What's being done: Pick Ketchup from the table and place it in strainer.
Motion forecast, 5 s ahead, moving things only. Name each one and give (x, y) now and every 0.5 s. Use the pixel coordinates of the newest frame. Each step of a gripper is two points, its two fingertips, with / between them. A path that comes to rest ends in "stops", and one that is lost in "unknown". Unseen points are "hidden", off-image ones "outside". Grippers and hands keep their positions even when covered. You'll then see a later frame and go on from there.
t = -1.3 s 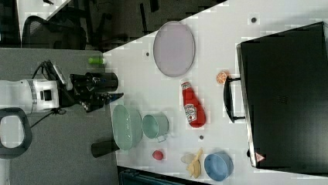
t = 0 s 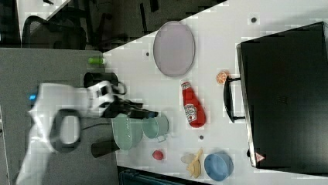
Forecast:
red ketchup bottle: (193, 106) (193, 106) (193, 106) (193, 105) (180, 103) (152, 99) (116, 96) (108, 115) (109, 128) (127, 129) (127, 129)
black robot gripper: (158, 114)/(143, 105) (173, 111)/(162, 105) (189, 109)/(182, 104) (198, 109)/(194, 105) (187, 110)/(183, 106) (162, 108)/(157, 105) (125, 106)/(121, 104) (116, 123)/(112, 122) (112, 135)/(108, 133) (120, 135)/(112, 130) (106, 120)/(95, 106)

